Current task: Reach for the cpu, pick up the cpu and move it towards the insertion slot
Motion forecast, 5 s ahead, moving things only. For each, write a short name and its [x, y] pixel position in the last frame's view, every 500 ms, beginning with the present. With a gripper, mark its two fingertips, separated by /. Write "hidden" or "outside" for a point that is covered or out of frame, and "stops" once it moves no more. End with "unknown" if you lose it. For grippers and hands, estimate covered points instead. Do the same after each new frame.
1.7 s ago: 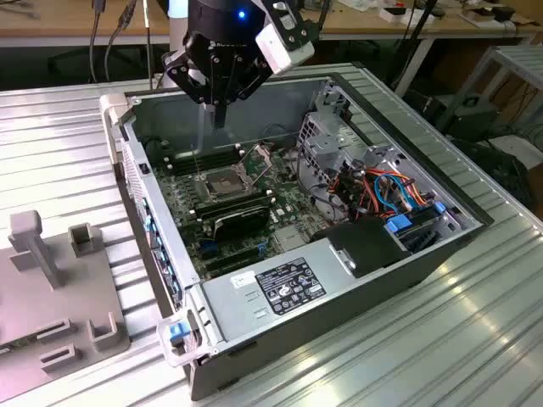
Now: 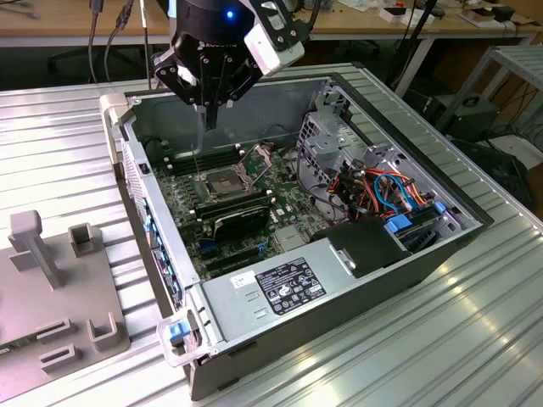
black robot gripper: [209, 129]/[214, 129] [206, 129]/[211, 129] [204, 130]/[209, 130] [201, 130]/[206, 130] [199, 131]/[204, 131] [196, 131]/[202, 131] [194, 131]/[200, 131] [192, 132]/[197, 132] [189, 132]/[195, 132] [186, 133]/[192, 133] [184, 133]/[190, 133]

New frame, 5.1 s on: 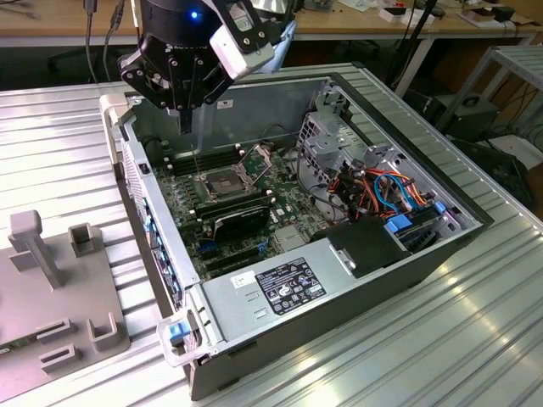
black robot gripper: [183, 133]/[189, 133] [181, 134]/[187, 133] [178, 134]/[184, 133] [176, 135]/[182, 134] [172, 135]/[178, 135] [168, 136]/[175, 135] [165, 136]/[171, 135] [162, 137]/[167, 136] [158, 138]/[164, 137] [153, 139]/[160, 138] [149, 140]/[155, 139]

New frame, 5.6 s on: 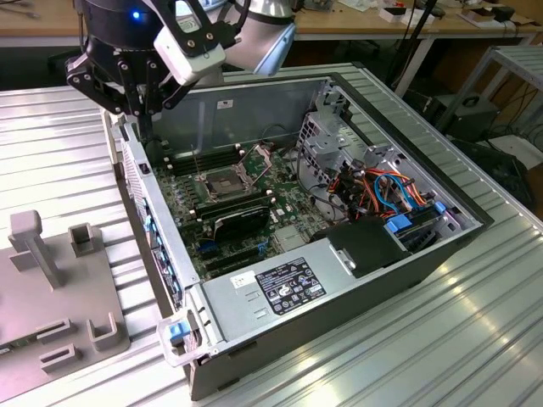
black robot gripper: [143, 141]/[150, 140] [139, 141]/[146, 141] [136, 142]/[142, 141] [131, 143]/[138, 142] [126, 144]/[133, 142] [121, 145]/[128, 143] [116, 146]/[124, 144] [111, 147]/[118, 145] [105, 148]/[112, 146] [100, 149]/[107, 147] [93, 149]/[101, 148]

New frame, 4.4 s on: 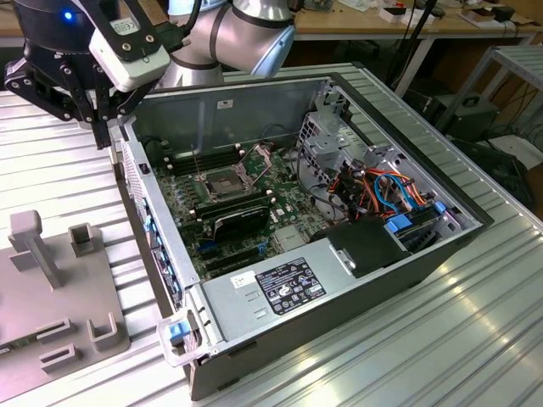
black robot gripper: [101, 148]/[108, 147] [95, 149]/[102, 147] [89, 150]/[97, 149] [83, 151]/[91, 149] [78, 152]/[85, 150] [71, 153]/[79, 151] [65, 154]/[73, 152] [60, 155]/[68, 153] [53, 157]/[61, 154] [44, 158]/[53, 155] [36, 160]/[45, 157]

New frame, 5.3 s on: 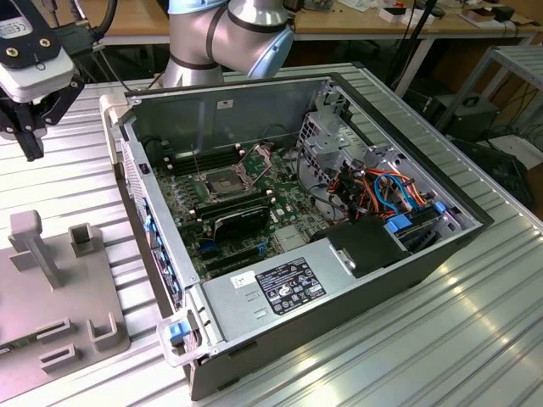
black robot gripper: [31, 160]/[40, 158] [24, 161]/[33, 159] [17, 163]/[25, 160] [10, 164]/[18, 161] [3, 165]/[9, 163] outside outside outside outside outside outside

